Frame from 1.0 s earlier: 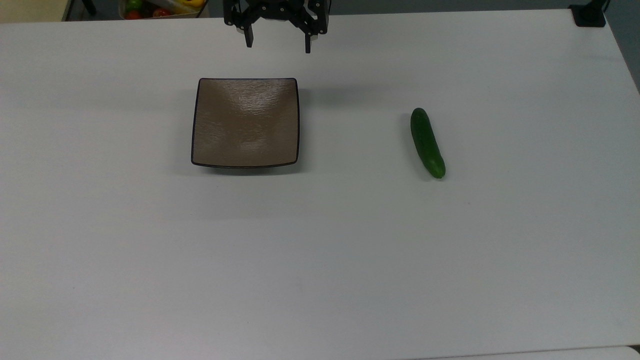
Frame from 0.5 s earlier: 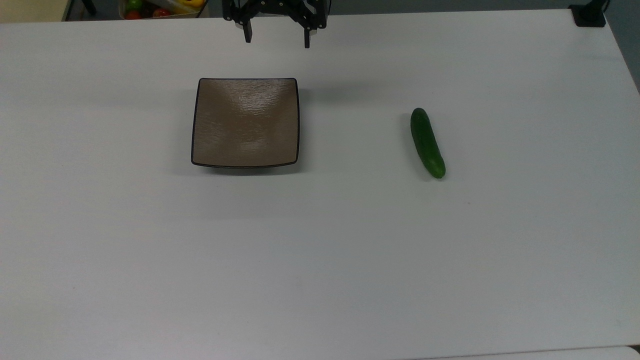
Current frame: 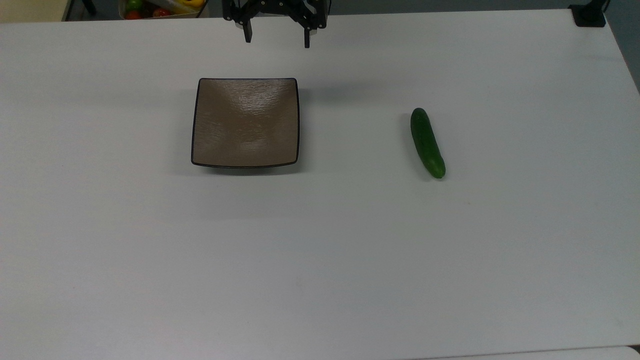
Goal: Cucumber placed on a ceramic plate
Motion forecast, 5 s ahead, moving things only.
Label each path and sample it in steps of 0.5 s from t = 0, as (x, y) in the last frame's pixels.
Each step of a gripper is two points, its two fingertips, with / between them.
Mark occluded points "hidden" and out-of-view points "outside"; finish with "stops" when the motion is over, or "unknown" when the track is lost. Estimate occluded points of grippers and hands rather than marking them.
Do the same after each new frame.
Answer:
green cucumber: (426, 143) (426, 143) (426, 143) (426, 143) (426, 143) (426, 143) (426, 143) (426, 144) (430, 141) (407, 127) (340, 114)
gripper: (252, 38)/(305, 44) (253, 41)/(306, 46) (306, 59)/(358, 58) (371, 98)/(417, 91) (404, 121)/(446, 112) (406, 130)/(445, 122) (404, 137)/(438, 130) (412, 137)/(429, 134) (415, 135)/(433, 131) (391, 119)/(411, 117) (323, 102)/(344, 102)

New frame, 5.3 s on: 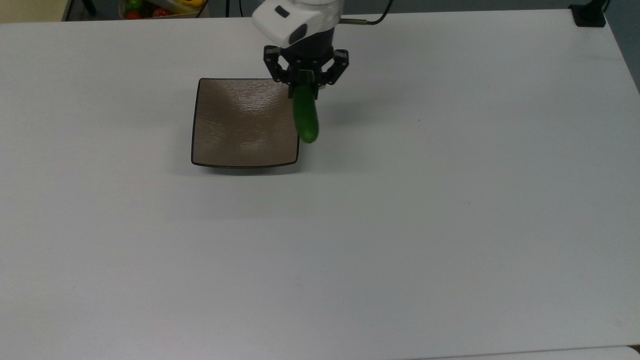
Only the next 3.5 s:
green cucumber: (305, 107) (269, 107) (253, 116) (249, 122) (251, 122) (256, 120) (252, 122) (259, 120)
gripper: (293, 94)/(315, 96) (253, 92)/(274, 94) (245, 94)/(274, 96) (238, 96)/(282, 99) (235, 74)/(283, 78) (216, 38)/(268, 43) (225, 34)/(277, 38) (231, 36)/(284, 40)

